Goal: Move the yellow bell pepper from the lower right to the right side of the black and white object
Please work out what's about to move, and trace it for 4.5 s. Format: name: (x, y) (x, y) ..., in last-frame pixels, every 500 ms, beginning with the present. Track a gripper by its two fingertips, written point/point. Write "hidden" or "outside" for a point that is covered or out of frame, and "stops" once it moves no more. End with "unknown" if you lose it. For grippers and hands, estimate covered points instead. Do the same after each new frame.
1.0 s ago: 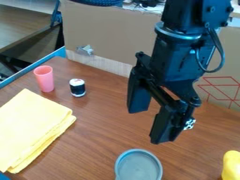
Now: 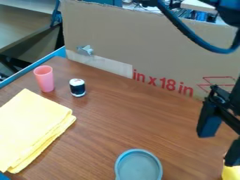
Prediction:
yellow bell pepper: (235, 168) (235, 168) (236, 169) (236, 169) (230, 149) (187, 116) (135, 89) (119, 88) (114, 93) (108, 97)
black robot gripper: (207, 136)/(233, 165) (222, 139)/(239, 168) (228, 147)/(239, 171) (233, 154)/(239, 166) (225, 132)/(232, 138) (181, 100)/(188, 103) (129, 77)/(135, 79) (113, 76)/(119, 78) (108, 81)/(114, 83) (101, 86)/(109, 88)

